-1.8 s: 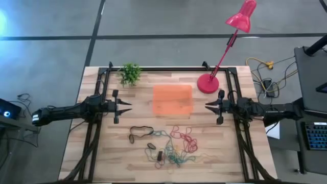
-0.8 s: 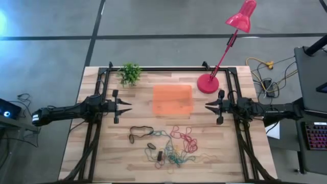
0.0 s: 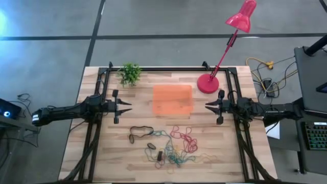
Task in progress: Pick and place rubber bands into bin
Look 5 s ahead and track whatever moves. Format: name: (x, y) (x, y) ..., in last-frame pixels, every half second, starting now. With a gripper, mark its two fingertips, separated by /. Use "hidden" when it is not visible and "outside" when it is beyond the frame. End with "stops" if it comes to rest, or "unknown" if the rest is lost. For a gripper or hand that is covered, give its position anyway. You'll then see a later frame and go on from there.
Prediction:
large black rubber band: (142, 131) (142, 131) (142, 131) (142, 131) (142, 131) (142, 131) (142, 131) (142, 131) (143, 132) (147, 126) (159, 105)
robot's left gripper: (133, 106)/(132, 110) (132, 104)/(132, 107) (129, 96)/(130, 99) (132, 98)/(132, 101) (140, 117)/(139, 120) (146, 124)/(145, 127) (145, 124)/(145, 127) (143, 124)/(143, 127) (143, 126)/(143, 126) (150, 118)/(150, 118) (161, 95)/(161, 95)
robot's right gripper: (204, 106)/(205, 105) (208, 102)/(208, 101) (209, 101)/(209, 99) (215, 106)/(214, 105) (192, 111)/(192, 109) (203, 105)/(202, 103) (203, 106)/(203, 105) (203, 108)/(203, 106) stops

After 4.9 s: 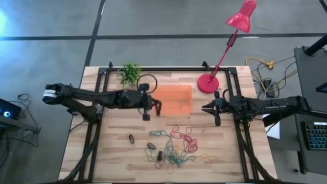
large black rubber band: (158, 108) (162, 96) (162, 99) (163, 100) stops
small black rubber band: (132, 139) (132, 139) (132, 139) (132, 139) (132, 139) (132, 139) (132, 139) (132, 139) (132, 139) (132, 139) (145, 127)
robot's left gripper: (160, 100)/(160, 100) (163, 92)/(163, 92) (163, 91)/(163, 94) (153, 98)/(152, 102) (142, 124)/(141, 129) (134, 131)/(133, 136) (133, 133)/(132, 137) (133, 133)/(132, 138) (133, 133)/(132, 138) (132, 135)/(132, 135) (146, 123)/(146, 123)

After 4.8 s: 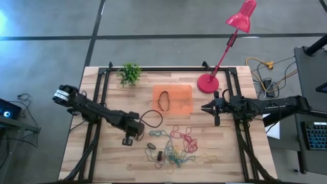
small black rubber band: (136, 136) (159, 114) (160, 94) (161, 95) (163, 96) stops
robot's left gripper: (137, 132)/(137, 132) (159, 108)/(159, 108) (159, 89)/(159, 89) (162, 92)/(162, 92) (162, 89)/(162, 92) (152, 111)/(151, 114) (150, 131)/(149, 134) (152, 140)/(151, 143) (152, 141)/(151, 144) stops

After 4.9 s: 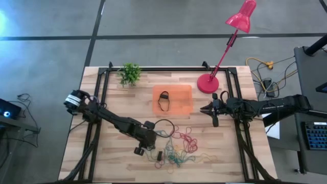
small black rubber band: (151, 146) (151, 146) (151, 146) (153, 143) (161, 121) (165, 96) (164, 98) stops
robot's left gripper: (152, 142)/(151, 145) (151, 142)/(150, 145) (151, 141)/(150, 144) (151, 141)/(151, 141) (161, 116)/(161, 116) (161, 92)/(161, 92) (163, 91)/(163, 95) (163, 104)/(163, 109) (158, 121)/(157, 126) (155, 120)/(154, 125) (152, 121)/(152, 126)
robot's right gripper: (200, 111)/(200, 110) (200, 111)/(200, 109) (199, 111)/(199, 109) (199, 111)/(199, 109) (199, 111)/(199, 109) (200, 111)/(200, 110) (199, 111)/(199, 109) (199, 121)/(198, 120) (189, 128)/(189, 127) (176, 135)/(175, 133) (172, 139)/(169, 134)

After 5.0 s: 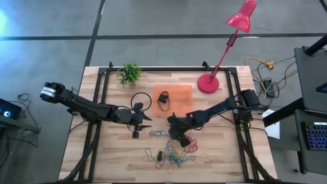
red rubber band: hidden hidden hidden (176, 133) (175, 124) (176, 106) (179, 95) (178, 97) stops
robot's right gripper: (172, 139)/(169, 134) (173, 137)/(171, 132) (173, 135)/(172, 133) (172, 133)/(172, 133) (170, 127)/(170, 127) (174, 100)/(174, 100) (180, 89)/(180, 89) (179, 96)/(180, 92) (182, 122)/(181, 118) (185, 131)/(185, 127) (188, 132)/(188, 130)

